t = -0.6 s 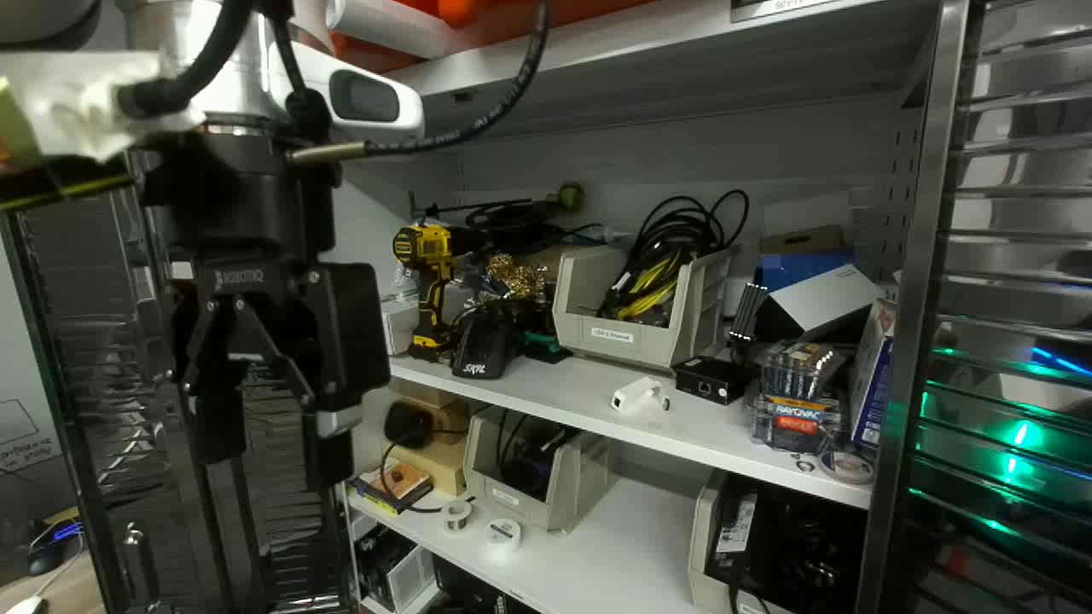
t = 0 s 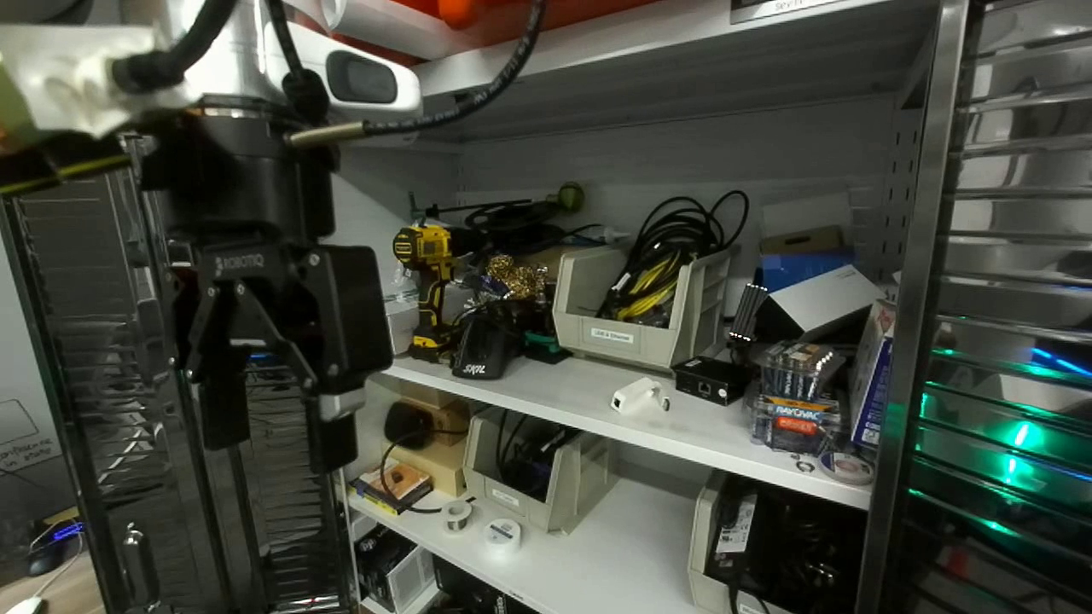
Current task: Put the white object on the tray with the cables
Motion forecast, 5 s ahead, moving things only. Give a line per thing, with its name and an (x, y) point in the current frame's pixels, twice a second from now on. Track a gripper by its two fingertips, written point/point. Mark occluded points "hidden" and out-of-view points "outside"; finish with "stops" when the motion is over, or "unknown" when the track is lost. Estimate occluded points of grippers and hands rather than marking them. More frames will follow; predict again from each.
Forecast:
white plastic adapter: (638, 396) (638, 396) (638, 396) (638, 396) (638, 396) (638, 396) (639, 396) (635, 403) (621, 383) (603, 337) (629, 261)
gripper: (336, 464)/(236, 445) (389, 525)/(289, 495) (518, 512)/(437, 481) (596, 445)/(531, 418) (642, 414)/(587, 390) (653, 408)/(603, 386) (638, 410)/(615, 399) (632, 420)/(621, 415) (606, 412)/(595, 407) (596, 362)/(587, 356) (612, 285)/(604, 278)

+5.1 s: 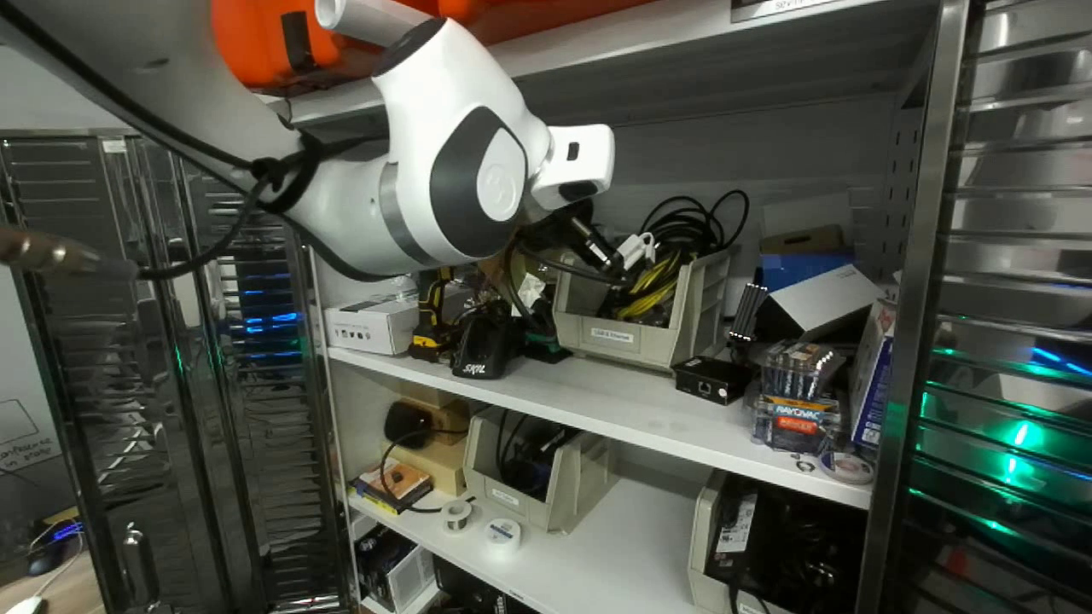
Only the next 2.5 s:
white plastic adapter: (633, 251) (634, 246) (635, 244) hidden (619, 288) (619, 288)
gripper: (616, 278)/(608, 271) (630, 260)/(623, 253) (632, 268)/(622, 257) (635, 270)/(607, 241) (586, 327)/(557, 291) (562, 383)/(521, 343)

